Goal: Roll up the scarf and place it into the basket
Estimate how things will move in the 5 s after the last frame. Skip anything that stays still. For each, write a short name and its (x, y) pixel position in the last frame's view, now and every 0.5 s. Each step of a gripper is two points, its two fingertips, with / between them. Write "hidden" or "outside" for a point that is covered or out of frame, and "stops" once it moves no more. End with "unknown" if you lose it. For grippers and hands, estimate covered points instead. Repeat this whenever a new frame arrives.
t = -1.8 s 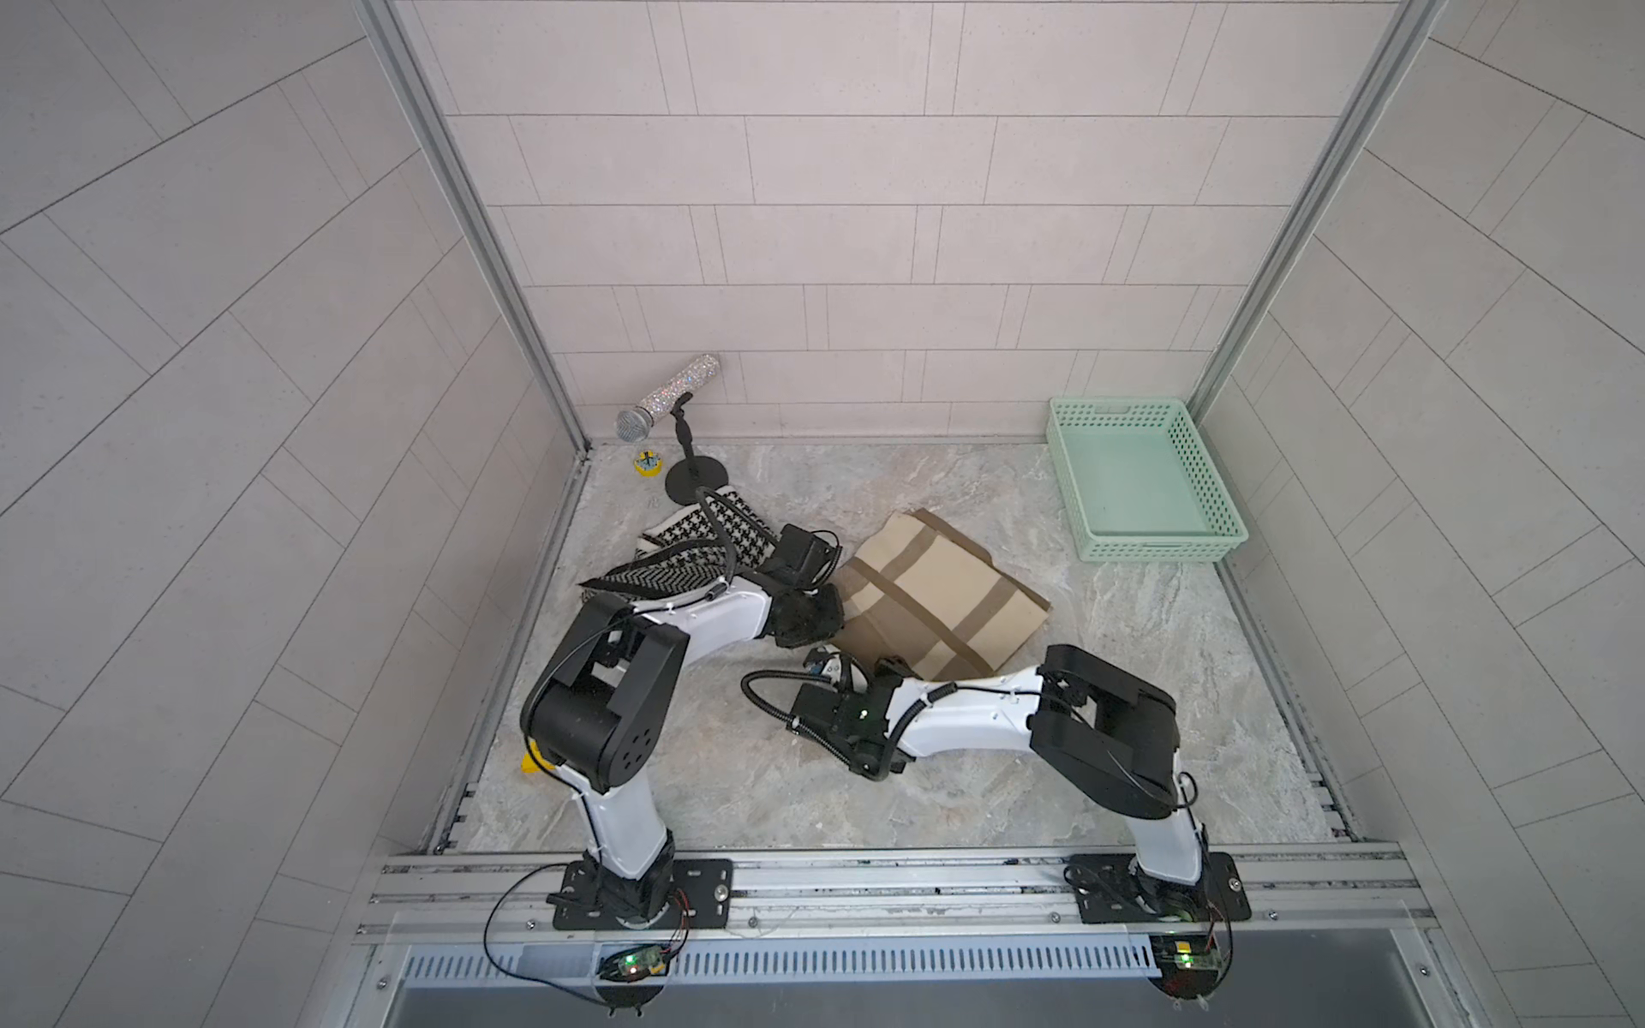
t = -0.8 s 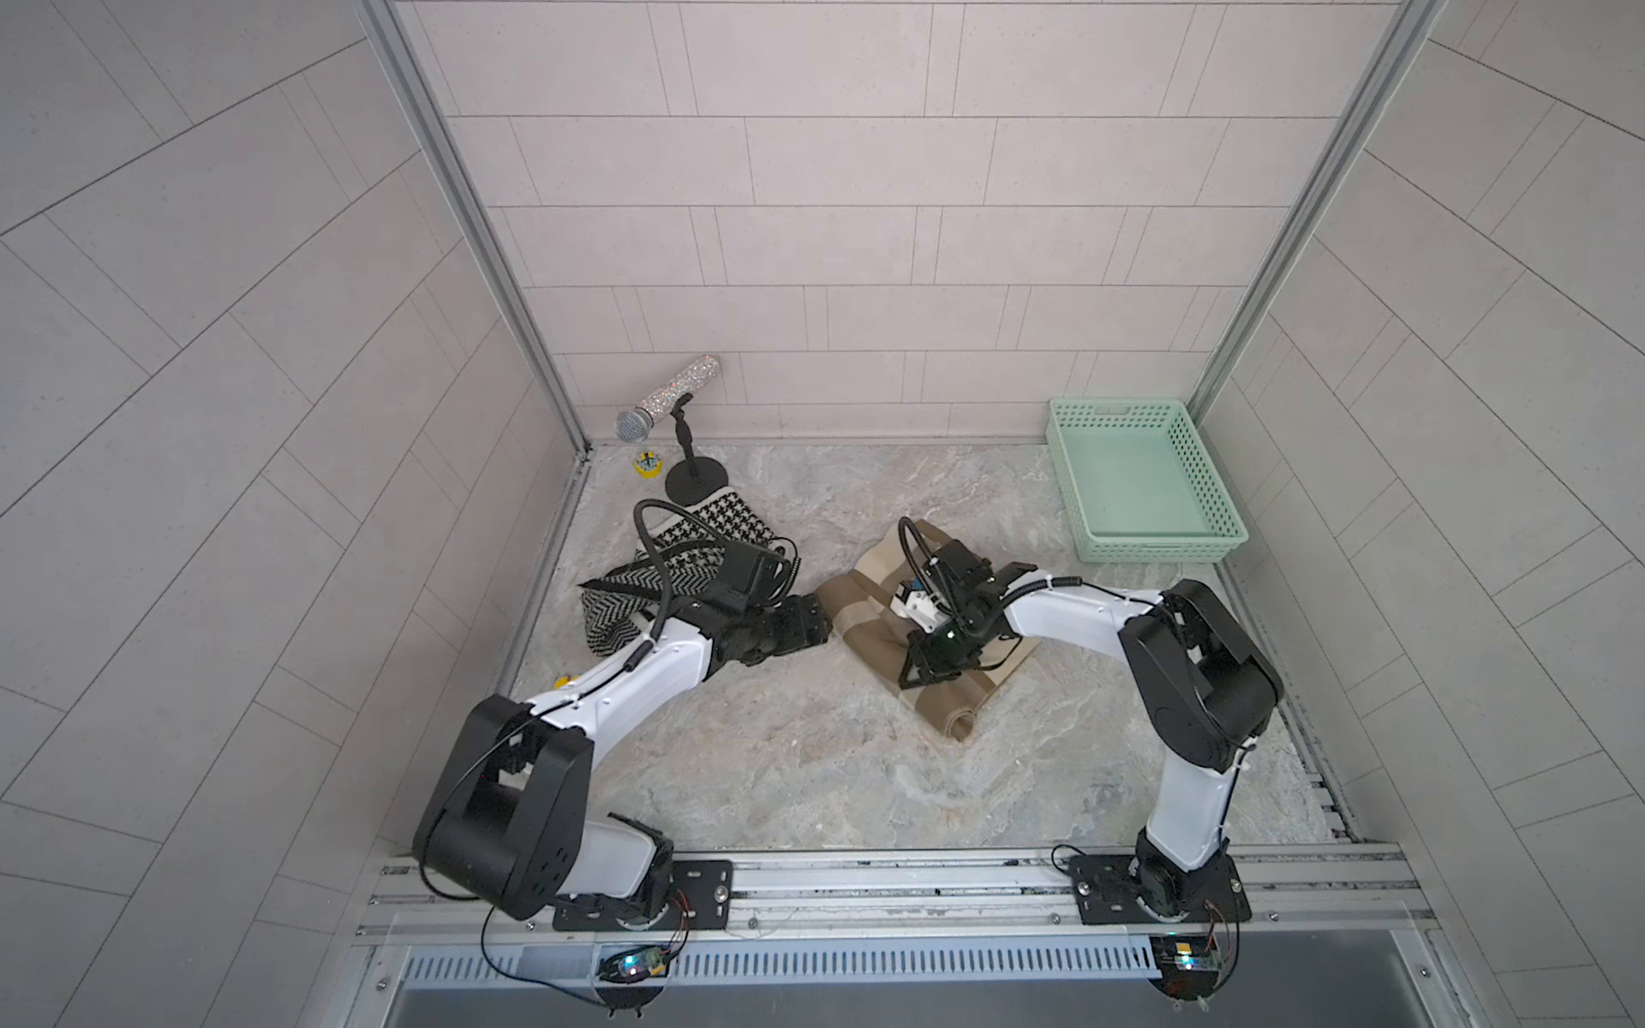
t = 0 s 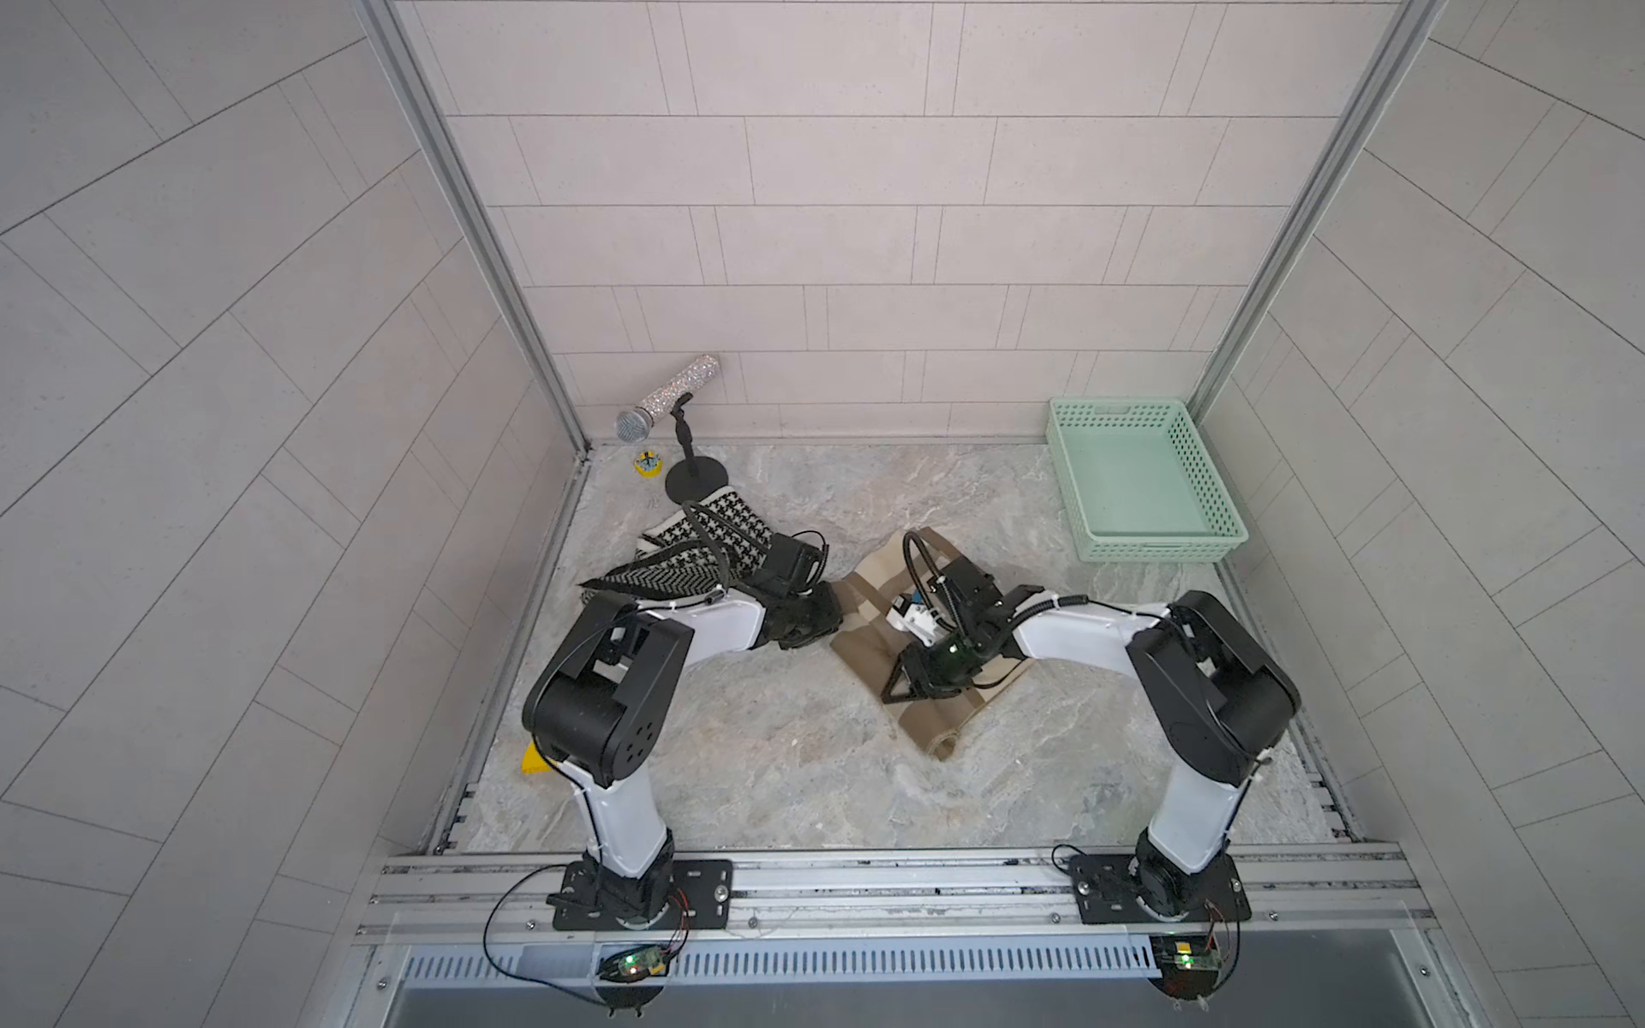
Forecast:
left gripper: (838, 630)/(843, 609) (825, 632)/(830, 612) (825, 632)/(830, 612) (825, 626)/(822, 599) (802, 629)/(803, 598) (836, 644)/(845, 617) (854, 636)/(862, 614) (864, 622)/(869, 604) (866, 622)/(869, 604) (864, 620)/(867, 601) (837, 623)/(839, 600)
right gripper: (882, 699)/(900, 699) (869, 712)/(889, 727) (891, 689)/(914, 700) (876, 669)/(897, 682) (890, 692)/(908, 697) (896, 697)/(915, 697) (911, 683)/(928, 691) (926, 671)/(941, 686) (898, 705)/(915, 714) (887, 672)/(908, 682) (895, 694)/(914, 698)

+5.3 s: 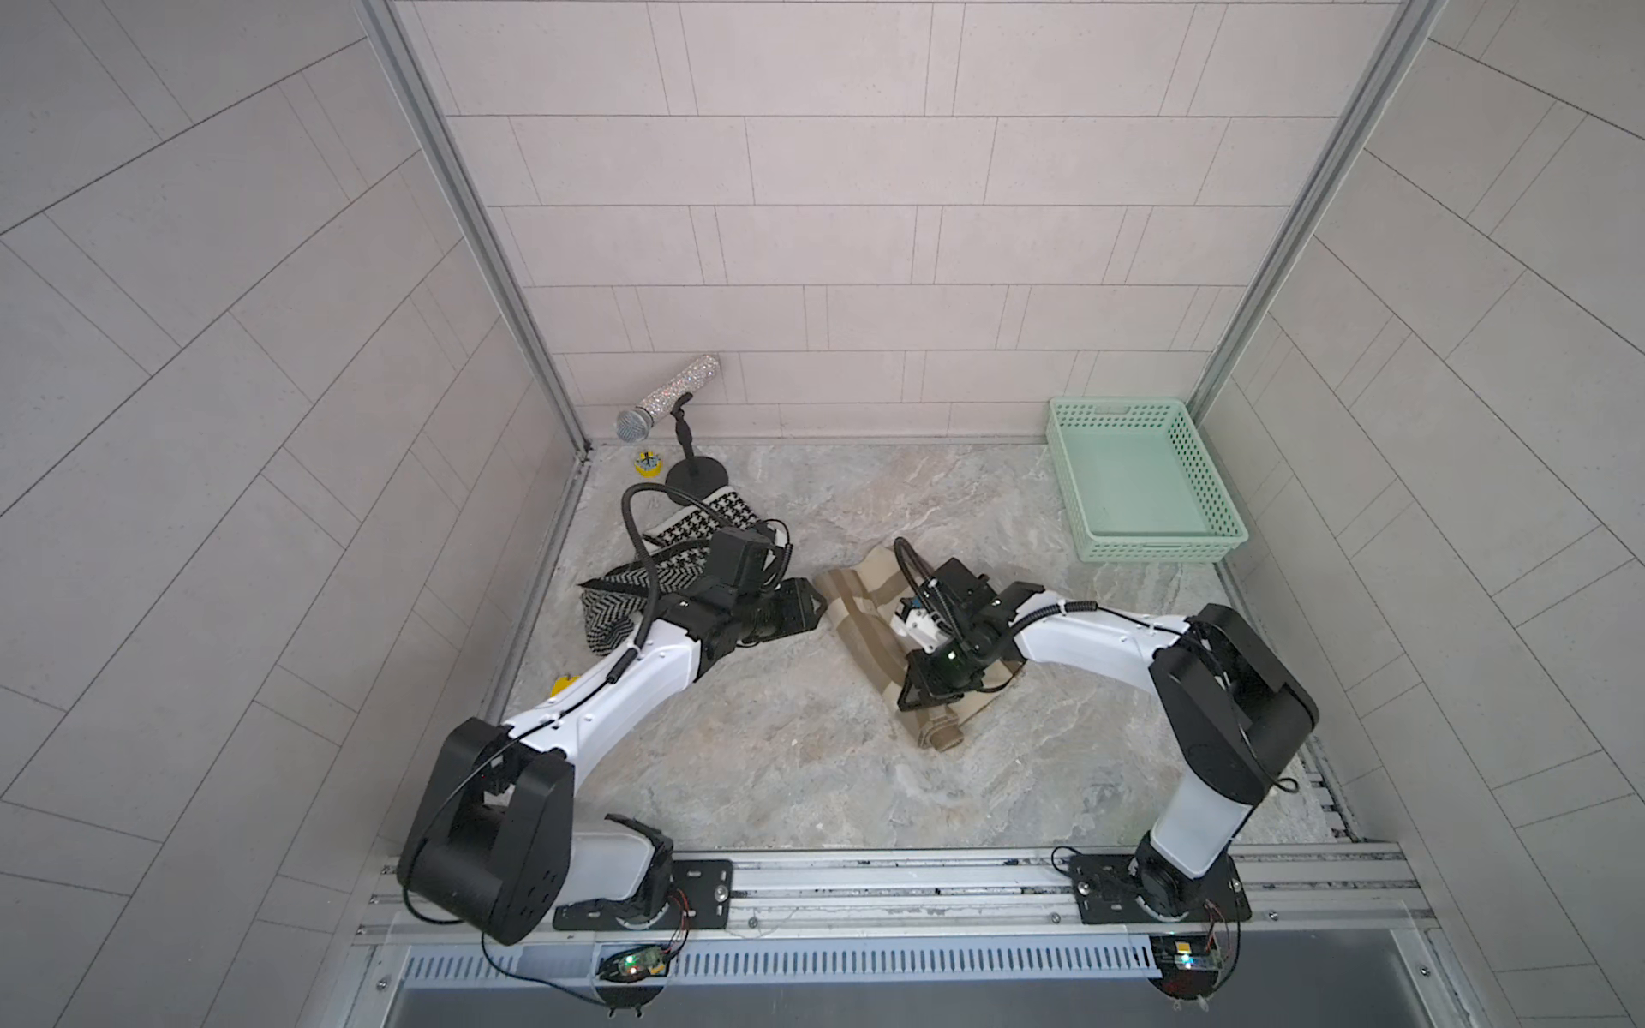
brown plaid scarf: (918, 640) (922, 634) (927, 630) (931, 624) (932, 621) (933, 617) (921, 626) (911, 635) (901, 641) (862, 657) (838, 655)
left gripper: (820, 625)/(822, 599) (861, 626)/(862, 604) (876, 617)/(878, 599) (874, 617)/(877, 599) (876, 617)/(878, 599) (869, 609)/(870, 589) (858, 616)/(856, 594) (856, 620)/(852, 599) (856, 615)/(858, 596) (817, 628)/(826, 609) (807, 622)/(820, 607)
right gripper: (900, 707)/(918, 707) (900, 695)/(918, 695) (905, 696)/(923, 701) (897, 707)/(918, 724) (897, 682)/(918, 693) (897, 665)/(918, 675) (896, 681)/(915, 687) (894, 696)/(912, 699) (886, 701)/(904, 706) (870, 721)/(889, 731) (873, 724)/(896, 749)

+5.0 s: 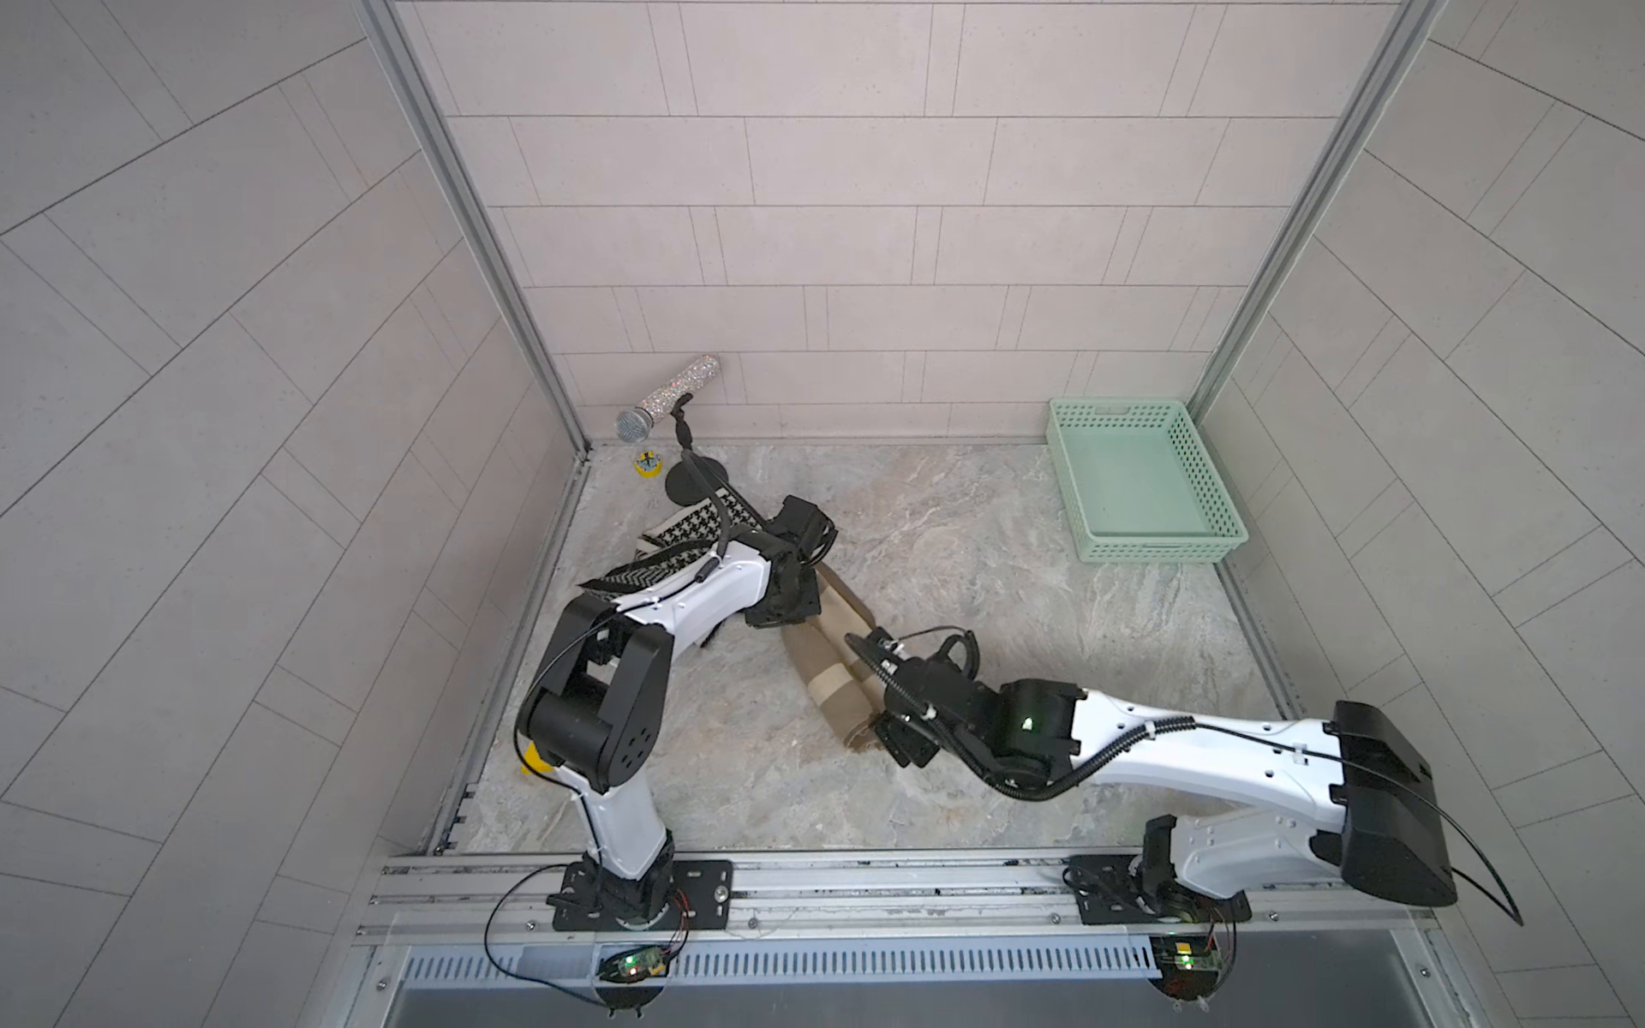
brown plaid scarf: (838, 655) (844, 647) (851, 645) (877, 635) (890, 643) (899, 646) (905, 645) (907, 645) (905, 645) (898, 632) (890, 607)
left gripper: (807, 622)/(820, 607) (807, 622)/(820, 606) (810, 619)/(822, 604) (822, 593)/(820, 561) (849, 602)/(854, 578) (871, 608)/(882, 591) (876, 607)/(889, 591) (876, 605)/(889, 590) (872, 601)/(884, 585) (859, 588)/(866, 570) (837, 600)/(844, 578)
right gripper: (874, 727)/(897, 753) (860, 691)/(887, 706) (851, 691)/(874, 704) (894, 701)/(910, 716) (900, 700)/(917, 708) (910, 694)/(928, 698) (919, 668)/(937, 677) (915, 656)/(934, 664) (911, 664)/(931, 666) (904, 650)/(923, 652) (892, 626)/(913, 632)

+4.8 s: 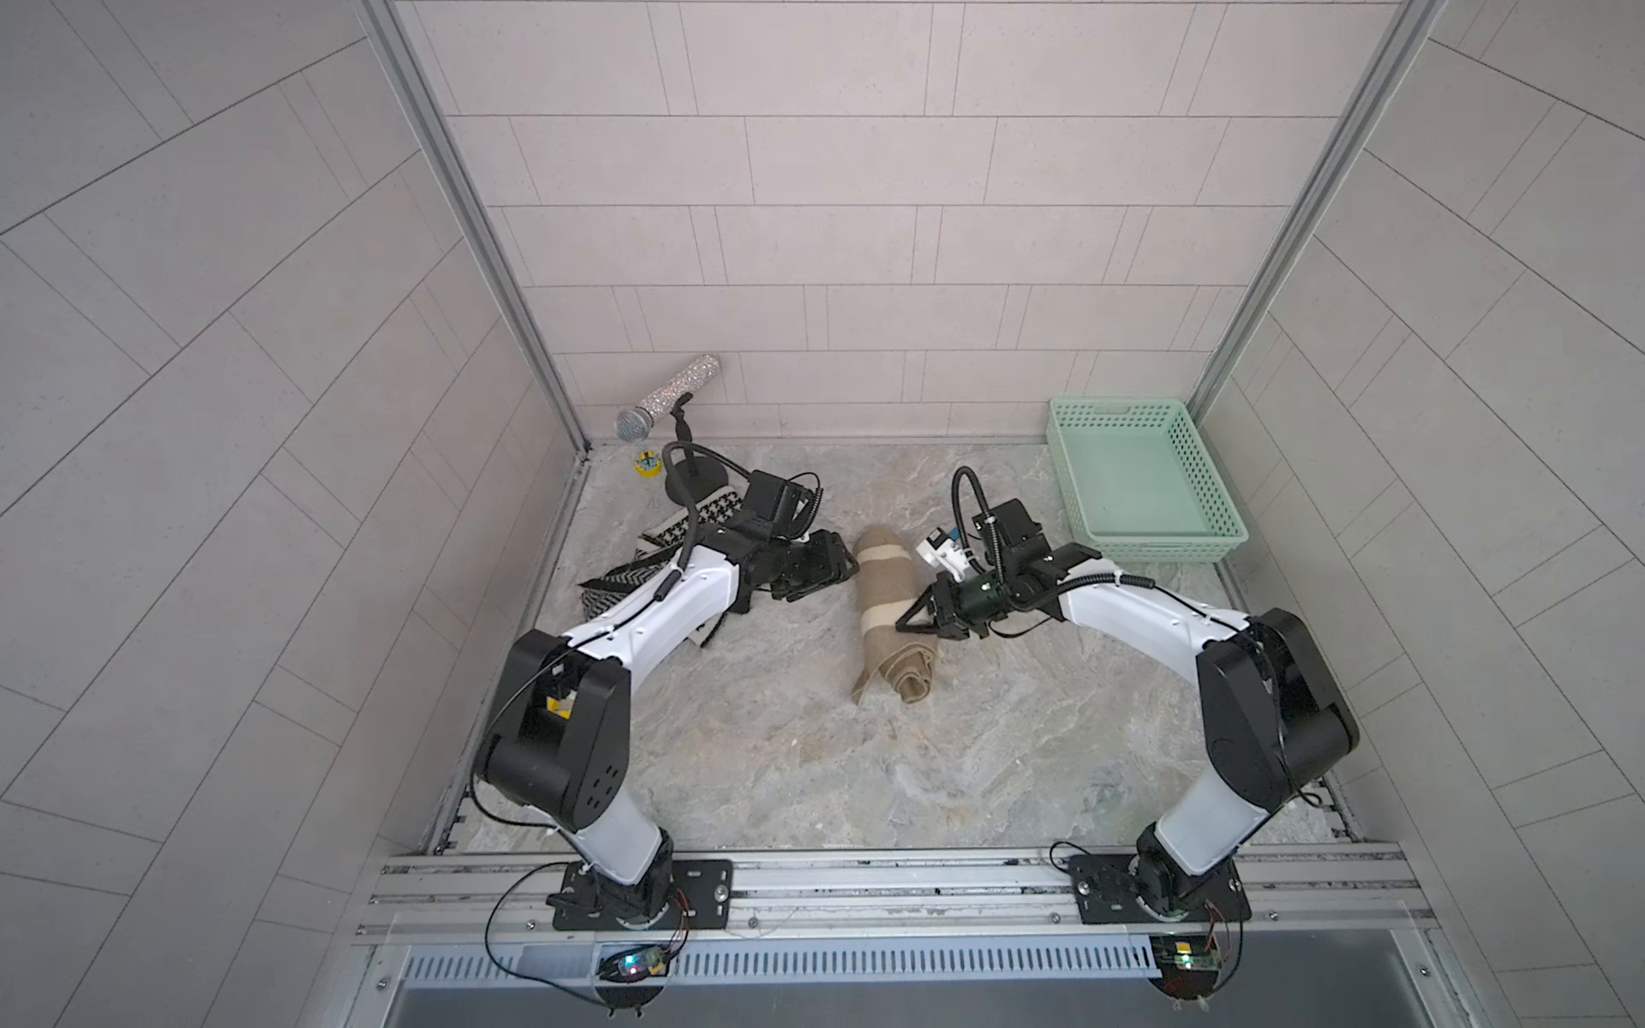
brown plaid scarf: (892, 612) (887, 599) (870, 589) (871, 593) (874, 594) (874, 594) (876, 556) (1018, 453) (1091, 433) (1116, 430) (1076, 455)
left gripper: (848, 576)/(851, 553) (820, 637)/(833, 617) (813, 664)/(826, 646) (836, 608)/(844, 590) (843, 609)/(853, 591) (843, 609)/(853, 591) (803, 580)/(813, 557) (755, 602)/(770, 577) (745, 609)/(761, 585) (765, 605)/(780, 584) (774, 604)/(786, 583)
right gripper: (894, 627)/(915, 632) (889, 625)/(910, 632) (872, 620)/(893, 627) (881, 619)/(899, 627) (870, 581)/(885, 591) (866, 590)/(884, 596) (870, 551)/(888, 556) (1015, 452)/(1031, 465) (1070, 448)/(1087, 461) (1086, 448)/(1104, 463) (1057, 458)/(1075, 473)

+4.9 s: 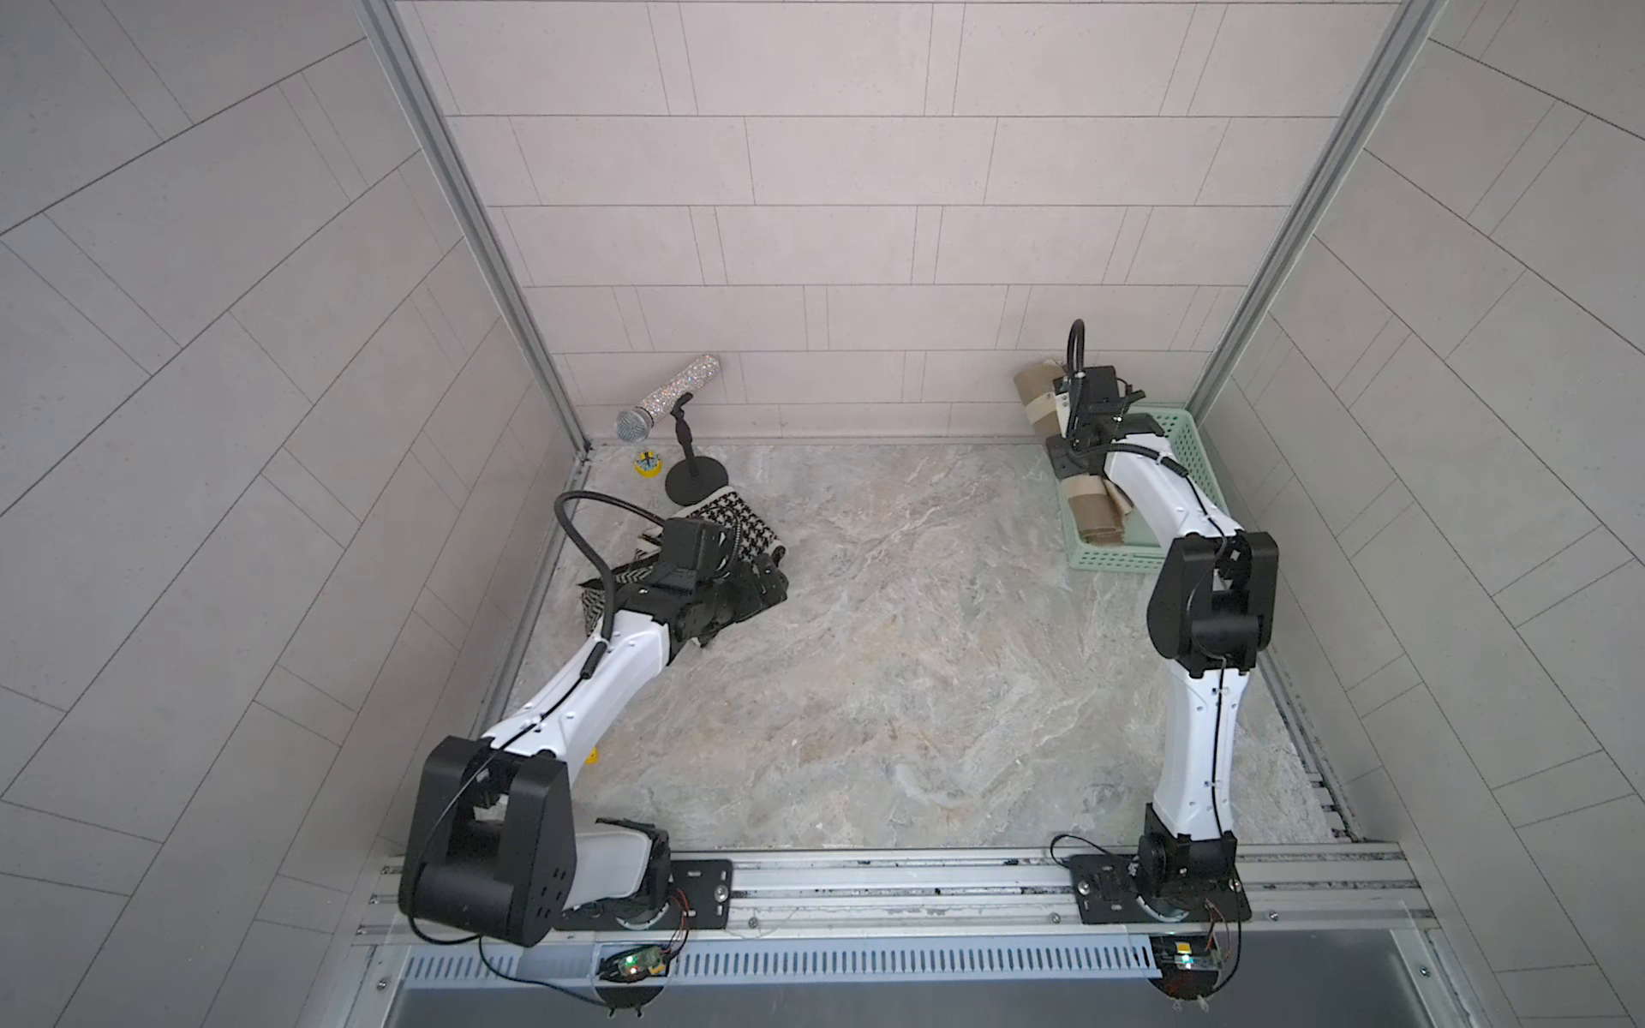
brown plaid scarf: (1072, 452) (1105, 476) (1140, 492) (1146, 511) (1148, 525) (1156, 527) stops
black and white houndstooth scarf: (681, 565) (681, 565) (681, 565) (681, 565) (681, 565) (682, 566) (686, 568) (750, 586) (829, 608) (876, 622) (874, 621)
green plastic basket: (1141, 488) (1121, 503) (1116, 510) (1118, 519) (1125, 528) stops
left gripper: (774, 604)/(786, 583) (774, 604)/(786, 583) (774, 604)/(786, 583) (774, 605)/(786, 585) (774, 604)/(786, 584) (766, 600)/(779, 580) (736, 605)/(751, 587) (780, 619)/(794, 601) (844, 635)/(855, 616) (878, 641)/(888, 621) (871, 630)/(882, 612)
right gripper: (1051, 455)/(1069, 470) (1097, 477)/(1115, 490) (1137, 492)/(1155, 503) (1145, 516)/(1163, 523) (1140, 530)/(1161, 537) (1138, 526)/(1158, 536) (1134, 550)/(1155, 563) (1075, 559)/(1092, 575) (1002, 565)/(1015, 583) (962, 591)/(972, 612) (967, 638)/(975, 658)

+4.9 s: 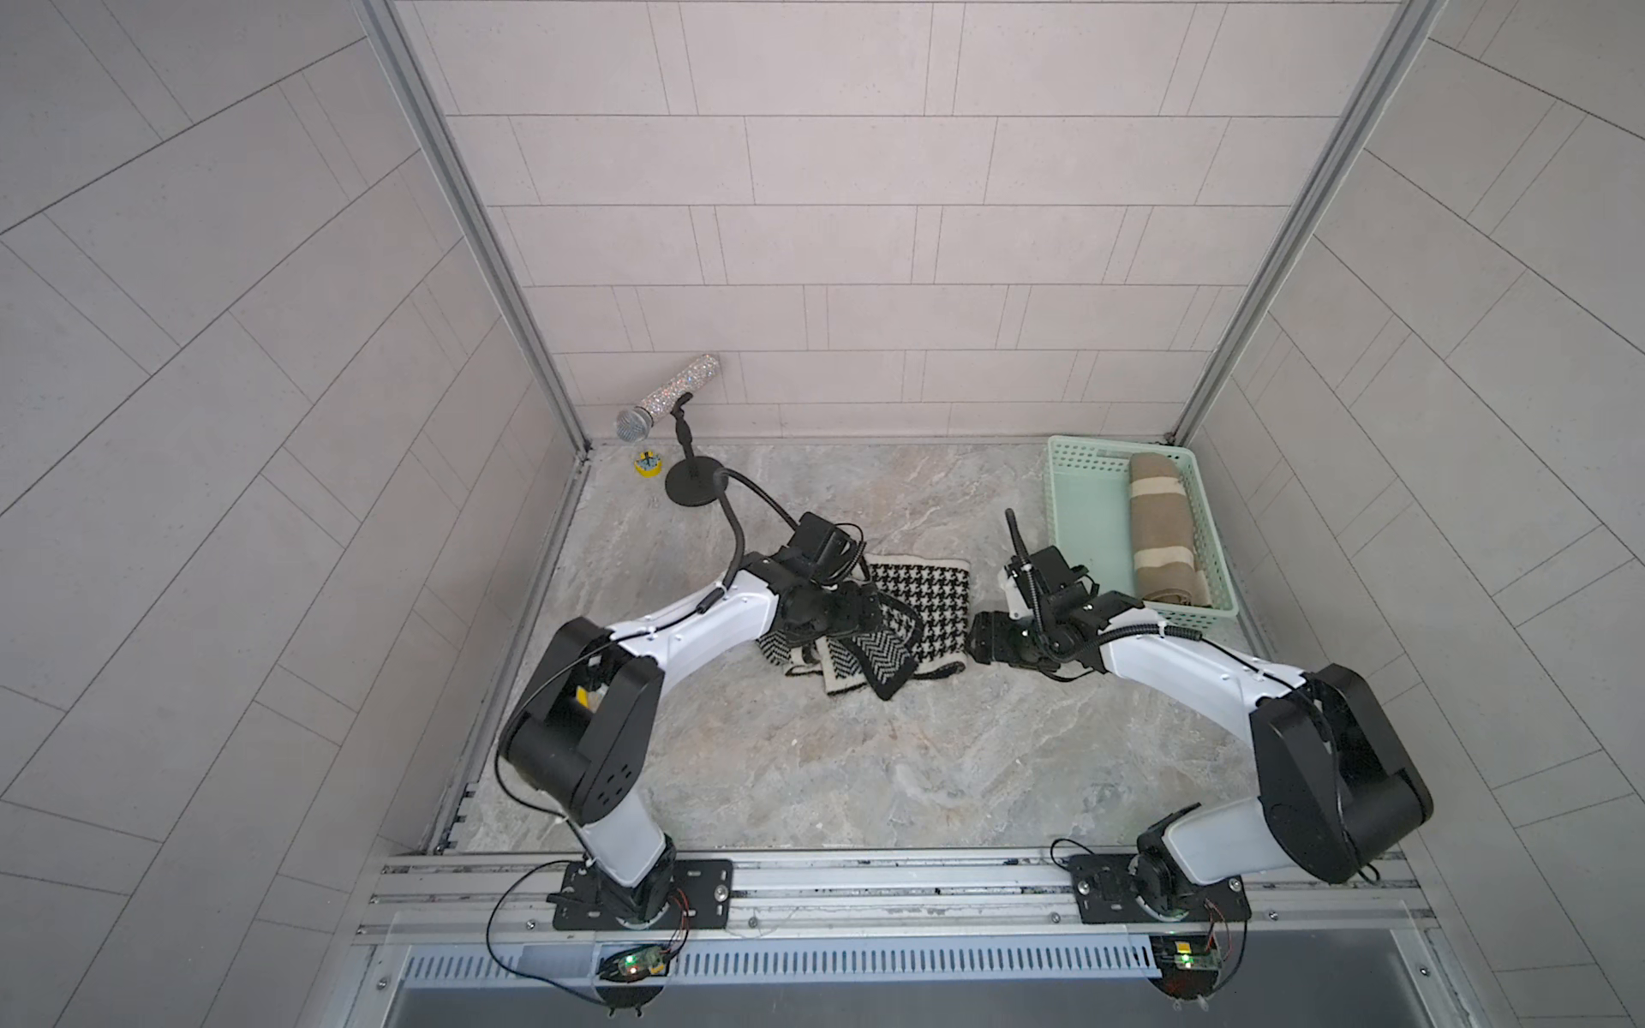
black and white houndstooth scarf: (874, 622) (874, 617) (874, 612) (878, 612) (890, 616) (874, 638) (871, 657) (895, 666) (883, 635) stops
left gripper: (871, 632)/(882, 614) (871, 619)/(884, 603) (871, 606)/(886, 593) (873, 611)/(891, 598) (767, 581)/(781, 559) (714, 589)/(727, 568) (699, 614)/(711, 594) (723, 653)/(735, 632) (713, 597)/(728, 576) (730, 546)/(745, 527) (779, 603)/(792, 582)
right gripper: (969, 637)/(977, 658) (957, 641)/(967, 659) (945, 645)/(958, 660) (946, 647)/(958, 663) (1008, 648)/(1017, 670) (1036, 660)/(1044, 684) (1061, 661)/(1069, 687) (1091, 643)/(1099, 671) (1081, 654)/(1089, 681) (1079, 699)/(1089, 723) (1087, 692)/(1096, 715)

